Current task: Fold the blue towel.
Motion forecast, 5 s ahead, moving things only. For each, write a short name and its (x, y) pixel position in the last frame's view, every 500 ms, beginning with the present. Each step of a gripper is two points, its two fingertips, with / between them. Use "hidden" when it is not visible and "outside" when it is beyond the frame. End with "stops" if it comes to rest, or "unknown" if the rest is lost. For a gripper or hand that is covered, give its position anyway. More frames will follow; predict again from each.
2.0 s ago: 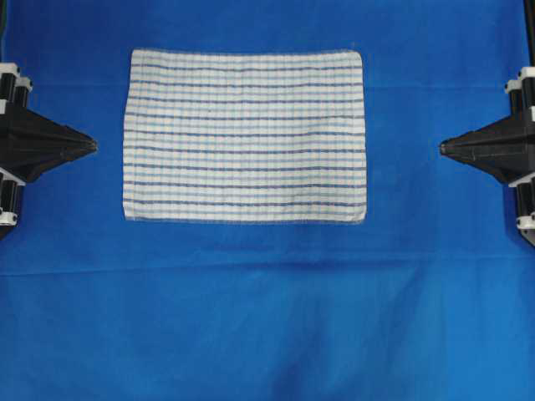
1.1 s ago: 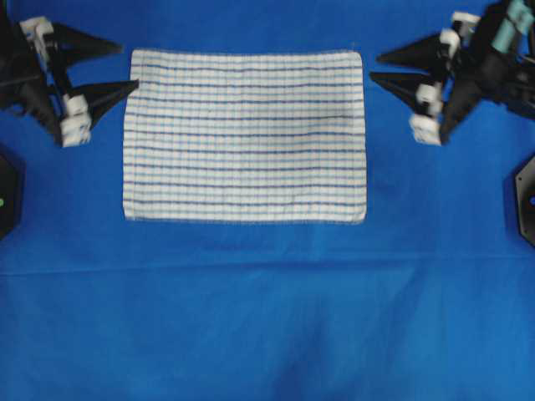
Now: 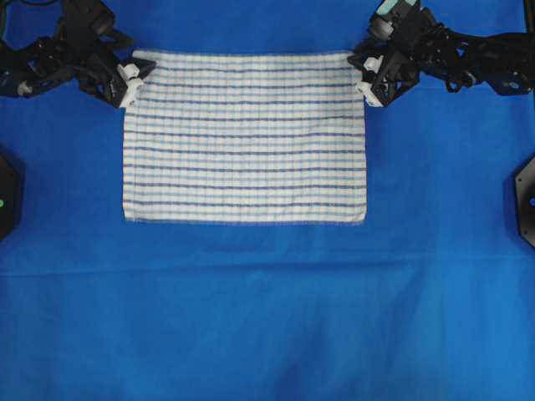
blue-striped white towel: (245, 137) (245, 136) (245, 135) (245, 138) (246, 155) (245, 174) stops
robot's left gripper: (135, 40)/(158, 64) (148, 56)/(151, 59) (148, 44)/(152, 47) (145, 68)/(148, 72) (143, 110)/(145, 116) (133, 159)/(134, 165) (131, 166)/(132, 171) (131, 151)/(133, 188) (122, 125)/(127, 164) (131, 118)/(140, 153) (136, 120)/(147, 151)
robot's right gripper: (347, 65)/(363, 41) (350, 60)/(359, 47) (350, 50)/(359, 36) (350, 65)/(359, 50) (358, 110)/(364, 93) (367, 153)/(372, 135) (365, 176)/(369, 158) (351, 205)/(358, 163) (356, 158)/(370, 114) (352, 147)/(369, 106) (344, 148)/(361, 110)

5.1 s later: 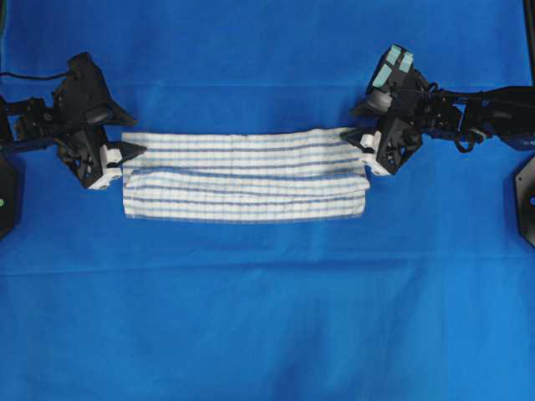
blue-striped white towel: (244, 176) (245, 175) (248, 157) (252, 135) (263, 123) (282, 121) (313, 126) (345, 131) (338, 137) (305, 142) (297, 145)
robot's left gripper: (136, 122)/(146, 150) (138, 137)/(139, 141) (142, 125)/(143, 129) (127, 113)/(128, 118) (140, 141)/(140, 146) (209, 209)/(209, 215) (282, 235)/(282, 241) (360, 248)/(359, 254) (331, 250)/(330, 255) (283, 248)/(283, 253) (283, 243)/(283, 259)
robot's right gripper: (344, 148)/(361, 110) (350, 137)/(355, 124) (354, 125)/(360, 111) (379, 102)/(385, 86) (374, 90)/(381, 74) (339, 25)/(348, 9) outside (347, 6)/outside (320, 20)/(328, 4) (281, 18)/(288, 3) (274, 41)/outside

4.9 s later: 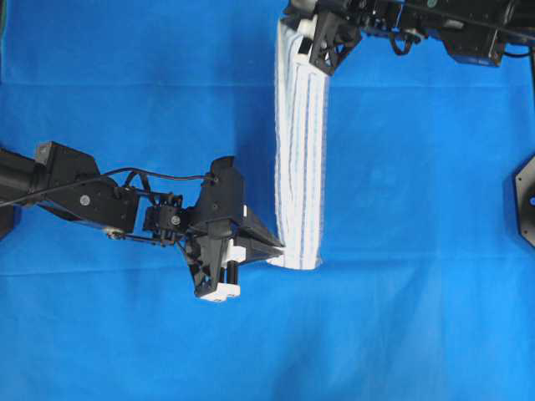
blue-striped white towel: (300, 144) (283, 152) (278, 153) (278, 153) (278, 153) (278, 153) (278, 153) (278, 152) (279, 147) (279, 123) (279, 118)
robot's left gripper: (283, 247)/(283, 254) (248, 214)/(245, 265) (179, 151)/(176, 205) (146, 122)/(145, 178) (158, 78)/(167, 136) (211, 14)/(235, 64) (242, 15)/(267, 55) (256, 30)/(267, 47) (261, 39)/(263, 43) (256, 6)/(258, 10) (256, 5)/(258, 10)
robot's right gripper: (277, 33)/outside (288, 33)/outside (356, 73)/(372, 23) (378, 130)/(388, 79) (356, 122)/(371, 64) (326, 51)/(351, 4) (314, 60)/(338, 22) (320, 61)/(333, 39) (321, 55)/(330, 41) (317, 23)/(327, 10) (319, 20)/(329, 6)

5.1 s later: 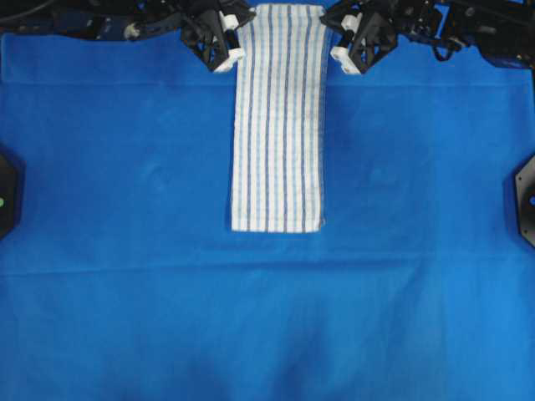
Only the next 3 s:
blue-striped white towel: (279, 119) (278, 147) (277, 164) (278, 171) stops
robot's left gripper: (256, 10)/(258, 15) (247, 73)/(249, 79) (243, 142)/(243, 147) (241, 180)/(241, 185) (241, 182)/(241, 187) (242, 167)/(238, 211) (213, 154)/(208, 201)
robot's right gripper: (320, 24)/(330, 10) (318, 82)/(325, 65) (316, 146)/(320, 127) (320, 181)/(322, 162) (320, 186)/(322, 167) (312, 210)/(318, 163) (338, 201)/(341, 147)

